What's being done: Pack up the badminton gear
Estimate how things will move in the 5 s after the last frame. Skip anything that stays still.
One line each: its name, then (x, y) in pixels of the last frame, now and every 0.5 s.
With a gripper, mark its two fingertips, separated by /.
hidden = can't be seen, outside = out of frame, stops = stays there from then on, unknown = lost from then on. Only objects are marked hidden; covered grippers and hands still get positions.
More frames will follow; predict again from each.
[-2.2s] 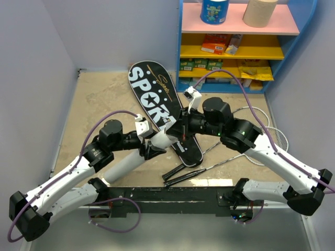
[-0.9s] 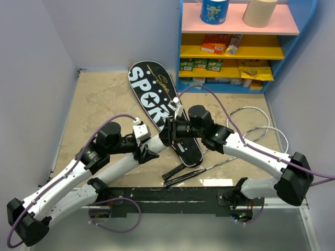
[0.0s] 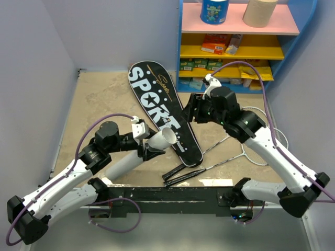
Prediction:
clear round tube lid: hidden hidden hidden (199, 117) (199, 117) (199, 116) hidden (186, 115) (179, 131) (173, 138) (171, 138)
robot's right gripper: (181, 113)/(192, 113) (193, 113)/(204, 114) (194, 115)/(200, 115) (197, 117)/(201, 117) (198, 117)/(198, 117) (199, 114)/(199, 114) (194, 103)/(194, 103) (183, 117)/(183, 117) (178, 132)/(178, 132) (172, 141)/(172, 141) (169, 143)/(169, 143)

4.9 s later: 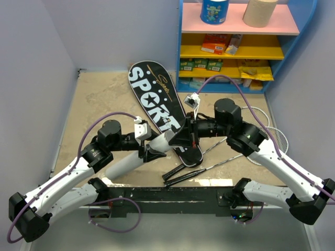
clear round tube lid: (171, 138) (170, 138) (170, 139) (170, 139) (171, 140) (172, 140) (177, 142) (177, 137) (173, 136) (171, 137) (171, 137)
robot's right gripper: (169, 143)/(169, 142) (168, 143)/(168, 143) (166, 144)/(166, 143) (166, 144)/(166, 144) (169, 147)/(170, 145) (170, 147)/(170, 147) (174, 146)/(174, 146) (175, 139)/(175, 139) (171, 138)/(171, 138) (170, 140)/(170, 140) (168, 141)/(168, 141)

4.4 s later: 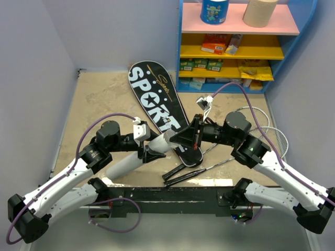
white shuttlecock tube: (141, 156) (141, 156) (141, 156) (140, 156) (141, 156) (142, 156) (140, 153) (136, 150) (130, 148) stops
clear round tube lid: (171, 137) (171, 137) (171, 137) (171, 138) (172, 138) (188, 158) (183, 167) (180, 169) hidden hidden hidden
robot's left gripper: (164, 140)/(166, 155) (164, 139)/(166, 154) (164, 140)/(166, 155) (163, 140)/(165, 155) (164, 139)/(166, 154) (164, 139)/(166, 154) (161, 133)/(165, 147) (156, 128)/(163, 140) (140, 119)/(151, 128) (137, 118)/(149, 126) (137, 117)/(149, 126)
robot's right gripper: (170, 139)/(170, 139) (168, 141)/(168, 141) (167, 142)/(167, 142) (165, 146)/(166, 143) (167, 143)/(169, 139) (178, 133)/(183, 129) (186, 151)/(193, 150) (185, 157)/(192, 155) (176, 169)/(181, 167) (169, 172)/(175, 170) (171, 171)/(176, 170)

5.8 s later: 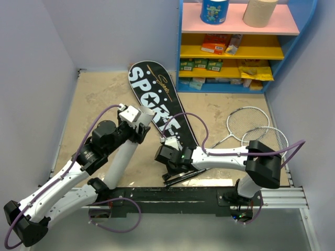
white shuttlecock tube: (128, 147) (129, 148) (135, 147) (146, 145) (147, 157) (147, 163) (147, 163) (147, 163) (146, 163) (146, 164) (143, 166)
clear round tube lid: hidden hidden hidden hidden (200, 150) (190, 154) (182, 157) (179, 157) (179, 157) (178, 158) (177, 160)
robot's left gripper: (137, 118)/(149, 126) (138, 118)/(149, 127) (150, 122)/(159, 133) (171, 126)/(174, 140) (173, 147)/(173, 161) (173, 155)/(171, 170) (173, 156)/(170, 171) (172, 156)/(169, 171) (172, 156)/(169, 172) (172, 157)/(169, 172) (171, 159)/(167, 174)
robot's right gripper: (171, 172)/(173, 171) (172, 172)/(172, 172) (174, 163)/(174, 163) (193, 154)/(193, 154) (197, 153)/(197, 153) (185, 158)/(185, 158) (177, 161)/(177, 161) (174, 162)/(174, 162) (174, 164)/(174, 164) (173, 165)/(173, 165) (171, 167)/(171, 167)

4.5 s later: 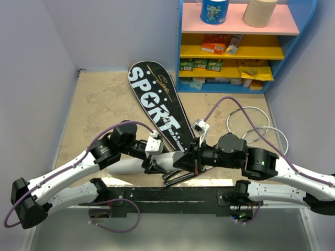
white shuttlecock tube: (146, 164) (143, 166) (142, 166) (140, 167) (138, 169) (137, 168) (137, 165) (135, 152) (119, 139) (102, 130) (82, 127)
clear round tube lid: (178, 158) (177, 161) (176, 161) (175, 162) (174, 163) (173, 161) (172, 155) (168, 134) hidden hidden hidden
robot's left gripper: (172, 157)/(169, 172) (171, 159)/(167, 174) (170, 159)/(166, 174) (169, 159)/(166, 175) (167, 160)/(164, 175) (165, 161)/(163, 176) (163, 157)/(162, 173) (158, 135)/(163, 149) (123, 106)/(134, 114) (103, 103)/(115, 108) (87, 96)/(104, 100)
robot's right gripper: (173, 165)/(173, 165) (171, 167)/(171, 167) (166, 171)/(169, 166) (165, 164)/(170, 160) (169, 161)/(174, 158) (170, 163)/(173, 161) (169, 165)/(169, 165) (184, 147)/(184, 147) (196, 148)/(196, 148) (190, 155)/(191, 155) (188, 157)/(193, 156)

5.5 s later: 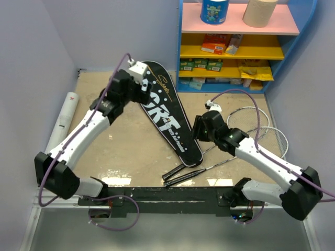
black SPORT racket bag: (162, 109) (155, 111) (146, 115) (137, 118) (135, 119) (135, 119) (135, 119) (134, 118) (133, 117) (134, 116) (141, 115)
robot's left gripper: (130, 86)/(148, 93) (137, 126)/(152, 137) (136, 124)/(151, 134) (132, 122)/(149, 130) (157, 125)/(172, 134) (132, 126)/(149, 132) (132, 134)/(147, 143) (130, 141)/(143, 150) (133, 144)/(138, 148) (137, 146)/(137, 146) (146, 135)/(146, 135)
robot's right gripper: (190, 133)/(199, 134) (184, 136)/(191, 137) (160, 150)/(164, 149) (143, 153)/(151, 152) (172, 155)/(182, 154) (186, 150)/(196, 150) (186, 153)/(197, 152) (186, 154)/(196, 154) (185, 156)/(195, 155) (186, 158)/(196, 157) (196, 152)/(207, 154)

